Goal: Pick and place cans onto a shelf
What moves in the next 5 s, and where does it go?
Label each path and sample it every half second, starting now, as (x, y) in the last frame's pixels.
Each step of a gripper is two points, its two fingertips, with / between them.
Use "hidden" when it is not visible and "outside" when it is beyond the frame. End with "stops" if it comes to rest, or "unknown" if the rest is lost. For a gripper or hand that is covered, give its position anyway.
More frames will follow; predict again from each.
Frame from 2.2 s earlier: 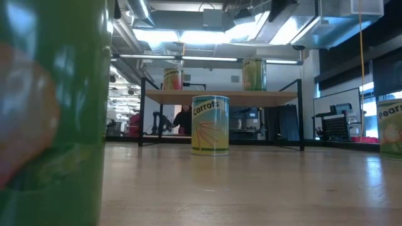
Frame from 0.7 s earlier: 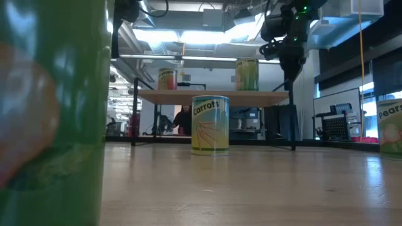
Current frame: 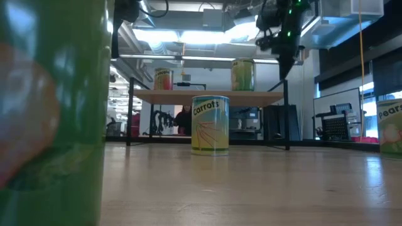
green corn can: (242, 75) (242, 75) (242, 75) (238, 76) (230, 78) (227, 79) (225, 79) (218, 80) (212, 80) (212, 80) (208, 80)
robot's right gripper: (281, 80)/(281, 80) (275, 44)/(275, 44) (258, 57)/(258, 57) (249, 71)/(249, 71) (237, 76)/(237, 76) (247, 76)/(247, 76) (238, 73)/(238, 73) (224, 81)/(224, 81) (220, 82)/(220, 82) (228, 77)/(228, 77) (221, 82)/(221, 82)

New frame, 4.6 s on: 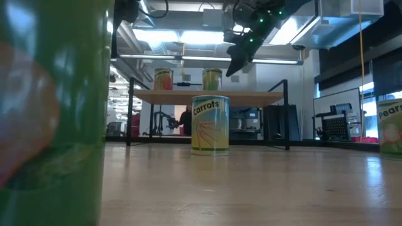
green corn can: (212, 80) (208, 80) (202, 80) (196, 80) stops
robot's left gripper: (117, 57)/(117, 57) (117, 57)/(117, 57) (117, 57)/(117, 57) (117, 57)/(117, 57) (117, 57)/(117, 57) (115, 54)/(115, 54) (113, 43)/(113, 43) (114, 39)/(114, 39) (115, 40)/(115, 40) (127, 29)/(127, 29) (134, 23)/(134, 23)
robot's right gripper: (227, 76)/(227, 76) (220, 81)/(220, 81) (213, 75)/(213, 75) (206, 80)/(206, 80) (219, 65)/(219, 65) (253, 45)/(253, 45) (305, 26)/(304, 28) (330, 15)/(326, 21) (343, 4)/(338, 11) (348, 4)/(345, 8) (394, 57)/(385, 61)

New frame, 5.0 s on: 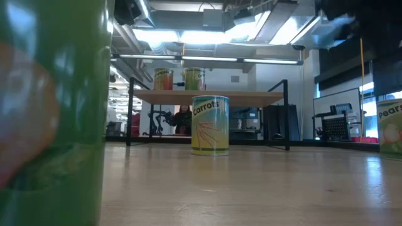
pears can: (397, 129) (397, 129) (397, 129) (397, 129) (397, 129) (389, 126) (361, 103) (328, 61) (296, 65) (264, 68) (244, 70)
robot's right gripper: (394, 57)/(385, 61) (391, 90)/(382, 91) (383, 100)/(374, 101) (383, 100)/(375, 102) (387, 107)/(378, 108) (381, 107)/(381, 107) (360, 77)/(360, 77) (327, 41)/(327, 41) (285, 33)/(285, 33) (254, 46)/(254, 46) (251, 61)/(251, 61)

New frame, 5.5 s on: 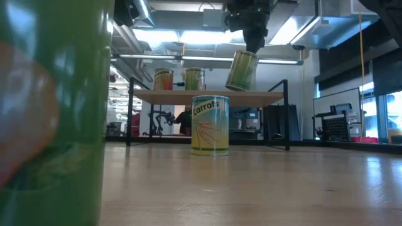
pears can: (242, 71) (239, 71) (240, 68) (239, 69) (237, 71) (237, 72) (237, 72) (237, 72) (236, 73) (233, 77) (231, 79)
robot's right gripper: (247, 61)/(247, 61) (244, 61)/(244, 61) (243, 51)/(243, 51) (246, 51)/(246, 51) (243, 57)/(243, 58) (246, 57)/(246, 58) (240, 24)/(240, 24) (243, 40)/(243, 40) (241, 65)/(241, 65) (232, 69)/(232, 69) (232, 71)/(232, 71)

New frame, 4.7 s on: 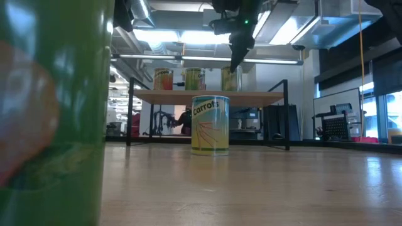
robot's left gripper: (133, 30)/(133, 30) (133, 30)/(133, 30) (133, 30)/(133, 30) (134, 31)/(134, 31) (129, 33)/(129, 33) (121, 23)/(121, 23) (111, 14)/(111, 14) (107, 11)/(107, 11) (102, 14)/(102, 14) stops
robot's right gripper: (231, 70)/(231, 70) (238, 72)/(238, 72) (233, 72)/(233, 72) (231, 72)/(231, 72) (237, 52)/(237, 52) (246, 18)/(245, 19) (238, 18)/(231, 24) (232, 57)/(222, 60) (230, 86)/(220, 88) (229, 100)/(221, 101) (220, 101)/(220, 101)

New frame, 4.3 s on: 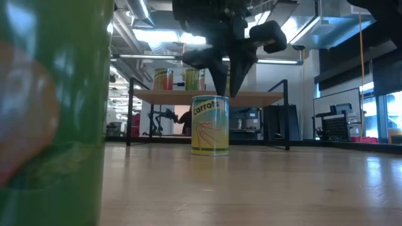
carrots can: (210, 126) (211, 124) (211, 122) (211, 120) (219, 99) (227, 78) (236, 57) (244, 65) (253, 72) (255, 78) (255, 78)
robot's left gripper: (102, 16)/(102, 16) (102, 16)/(102, 16) (102, 16)/(102, 16) (102, 16)/(102, 16) (102, 15)/(102, 15) (102, 15)/(102, 15) (102, 15)/(102, 15) (104, 14)/(104, 14) (110, 18)/(110, 18) stops
robot's right gripper: (232, 96)/(221, 97) (220, 101)/(219, 101) (223, 101)/(223, 101) (224, 93)/(224, 93) (225, 91)/(225, 91) (233, 65)/(233, 65) (248, 33)/(248, 33) (259, 33)/(259, 33) (258, 52)/(258, 52) (258, 64)/(258, 64) (258, 64)/(257, 64)

